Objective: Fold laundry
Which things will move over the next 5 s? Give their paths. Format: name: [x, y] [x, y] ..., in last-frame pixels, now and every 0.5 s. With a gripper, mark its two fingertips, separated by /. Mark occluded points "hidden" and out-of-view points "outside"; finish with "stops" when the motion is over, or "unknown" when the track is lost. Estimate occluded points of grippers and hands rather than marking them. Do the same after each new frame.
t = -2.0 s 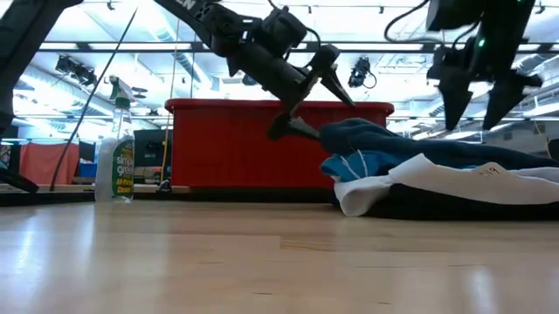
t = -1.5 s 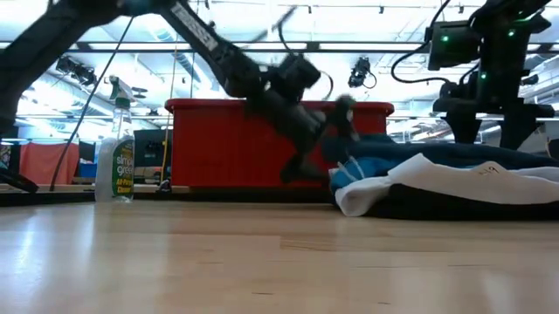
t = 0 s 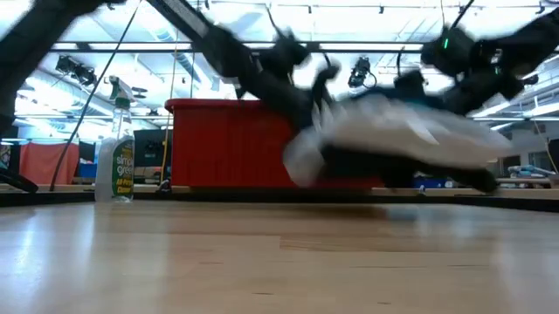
dark blue socks: [404, 107] [339, 65] [286, 31] hidden hidden hidden hidden hidden hidden hidden hidden
teal patterned socks: [377, 116] [323, 75] [279, 43] hidden hidden hidden hidden hidden hidden hidden hidden
white socks: [395, 138] [334, 94] [285, 59] hidden hidden hidden hidden hidden hidden hidden hidden
black socks: [404, 166] [339, 115] [288, 75] hidden hidden hidden hidden hidden hidden hidden hidden
robot's left gripper: [359, 143]/[364, 134] [304, 33]/[307, 25] [263, 57]/[266, 52] [255, 151]/[259, 148] [232, 155]/[250, 147] [267, 133]/[278, 121] [230, 163]/[250, 156] [247, 85]/[260, 70] outside outside [194, 47]/[191, 35]
robot's right gripper: [387, 151]/[392, 158] [331, 33]/[333, 41] [292, 52]/[294, 56] [293, 139]/[296, 142] [304, 137]/[323, 149] [284, 125]/[296, 138] [312, 150]/[320, 154] [298, 81]/[303, 85] outside outside [370, 8]/[370, 9]

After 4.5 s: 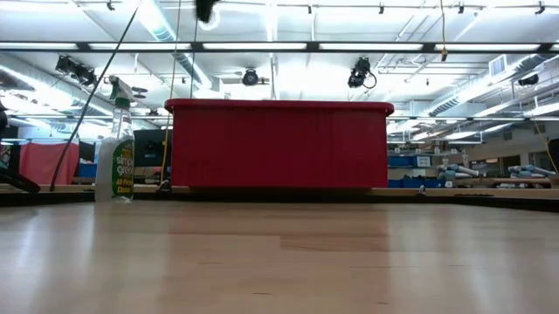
robot's left gripper: outside [194, 47]/[191, 35] [160, 42]/[159, 39] [148, 69]/[147, 68] [145, 62]/[144, 61] [148, 70]/[147, 69] stops
robot's right gripper: outside [370, 8]/[370, 9] [404, 61]/[404, 61] [426, 72]/[426, 72] [434, 86]/[434, 86] [434, 82]/[434, 83] stops

